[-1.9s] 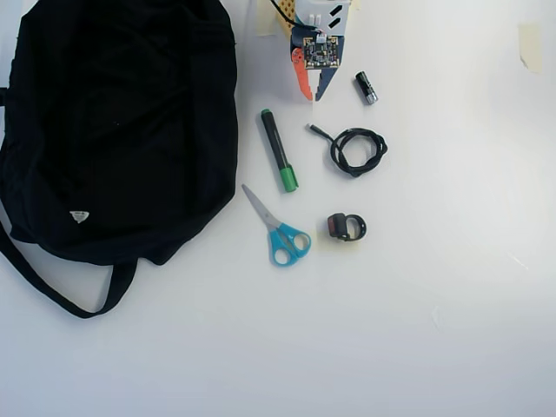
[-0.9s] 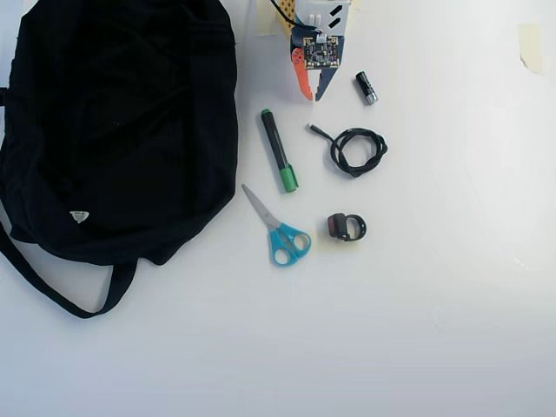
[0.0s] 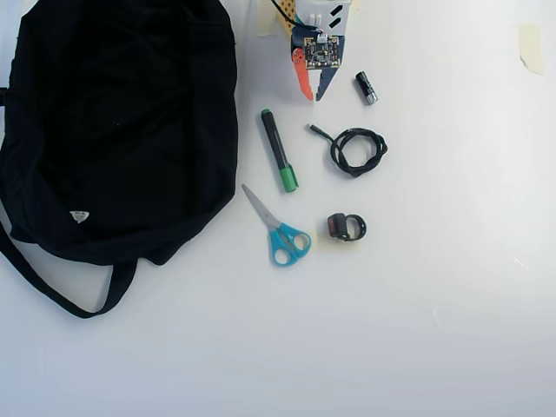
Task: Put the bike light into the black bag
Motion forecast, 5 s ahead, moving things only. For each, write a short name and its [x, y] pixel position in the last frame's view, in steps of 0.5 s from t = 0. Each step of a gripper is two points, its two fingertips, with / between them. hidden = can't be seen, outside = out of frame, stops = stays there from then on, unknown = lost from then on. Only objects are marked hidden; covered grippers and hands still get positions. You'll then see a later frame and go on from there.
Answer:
gripper: [318, 104]/[318, 104] [319, 116]/[319, 116] [349, 140]/[349, 140] [374, 166]/[374, 166] [373, 237]/[373, 237] [368, 263]/[368, 263] [363, 261]/[363, 261] [348, 225]/[348, 225] [350, 178]/[350, 178] [349, 156]/[349, 156] [347, 159]/[347, 159]

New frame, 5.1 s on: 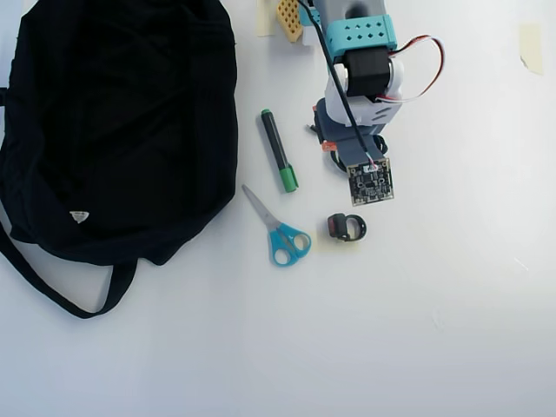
gripper: [348, 165]/[348, 165] [361, 200]/[361, 200] [371, 219]/[371, 219] [374, 227]/[374, 229] [370, 235]/[365, 247] [362, 236]/[353, 254] [362, 237]/[351, 260] stops

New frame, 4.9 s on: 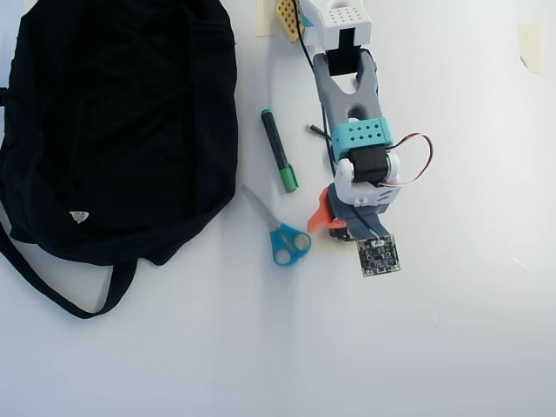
gripper: [362, 237]/[352, 260] [360, 235]/[350, 258] [360, 235]/[350, 258] [360, 235]/[350, 258] [360, 235]/[350, 257] [360, 235]/[354, 249] [360, 235]/[354, 249] [360, 235]/[357, 240] [360, 235]/[358, 240] [360, 235]/[358, 240] [358, 222]/[356, 227]

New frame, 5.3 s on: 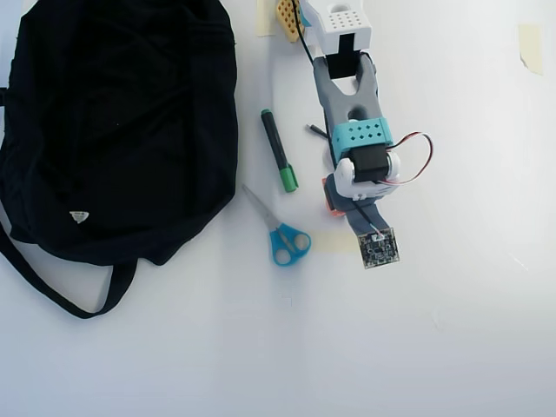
black bike light with strap: hidden hidden hidden hidden [332, 111] [265, 104] [198, 97] [130, 90] stops
gripper: [358, 217]/[355, 222] [359, 211]/[357, 216] [363, 201]/[361, 206] [362, 165]/[360, 171] [331, 135]/[328, 140] [215, 115]/[209, 116] [93, 60]/[85, 56] [105, 83]/[85, 73] [119, 94]/[101, 86] [259, 115]/[258, 115] [304, 103]/[304, 103]

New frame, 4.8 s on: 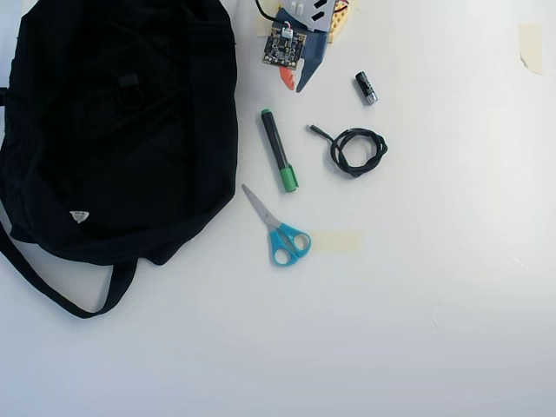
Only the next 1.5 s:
gripper: [293, 104]/[293, 104] [306, 104]/[306, 104] stops

